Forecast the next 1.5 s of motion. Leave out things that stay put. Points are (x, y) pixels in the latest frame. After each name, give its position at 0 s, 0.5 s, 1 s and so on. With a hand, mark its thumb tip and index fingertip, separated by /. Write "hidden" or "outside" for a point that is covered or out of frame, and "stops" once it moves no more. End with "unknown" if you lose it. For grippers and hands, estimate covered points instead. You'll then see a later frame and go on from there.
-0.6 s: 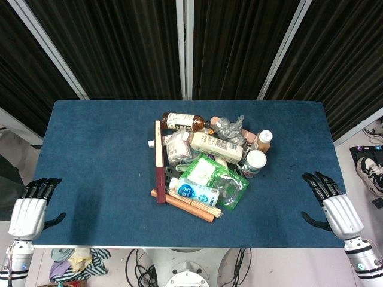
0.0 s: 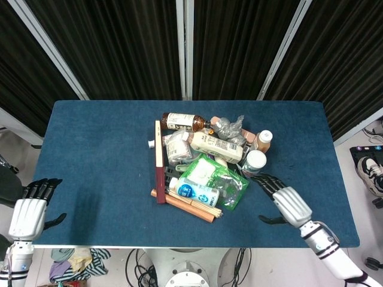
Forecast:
white bottle with blue label: (195, 191) (194, 191) (182, 192) (168, 193)
left robot hand: (66, 214)/(62, 179) (59, 217)/(53, 183) (56, 219)/(49, 184) (54, 220)/(47, 185)
right robot hand: (259, 216)/(251, 177) (206, 209)/(196, 174) (188, 208)/(174, 176) (177, 209)/(159, 181)

